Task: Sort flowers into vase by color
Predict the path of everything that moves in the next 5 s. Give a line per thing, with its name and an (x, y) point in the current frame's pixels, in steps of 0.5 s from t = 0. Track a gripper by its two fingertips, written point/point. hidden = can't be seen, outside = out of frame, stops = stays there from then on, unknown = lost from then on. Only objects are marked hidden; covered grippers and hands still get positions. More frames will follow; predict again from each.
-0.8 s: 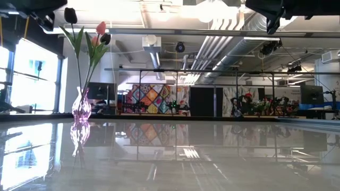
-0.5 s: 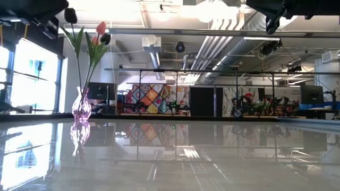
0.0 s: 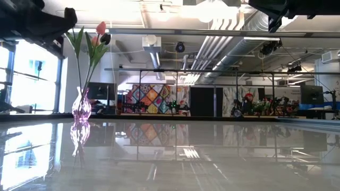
robot's left gripper: (74, 23)/(74, 23) (79, 33)/(79, 33) (83, 36)/(83, 36) (83, 37)/(83, 37) (85, 41)/(85, 41) stops
robot's right gripper: (246, 3)/(246, 3) (252, 13)/(252, 13) (255, 25)/(255, 25) (257, 30)/(257, 30) (256, 41)/(256, 41) (263, 42)/(263, 42) (262, 44)/(262, 44) (262, 44)/(262, 44) (266, 40)/(266, 40) (269, 36)/(269, 36) (267, 48)/(267, 48)

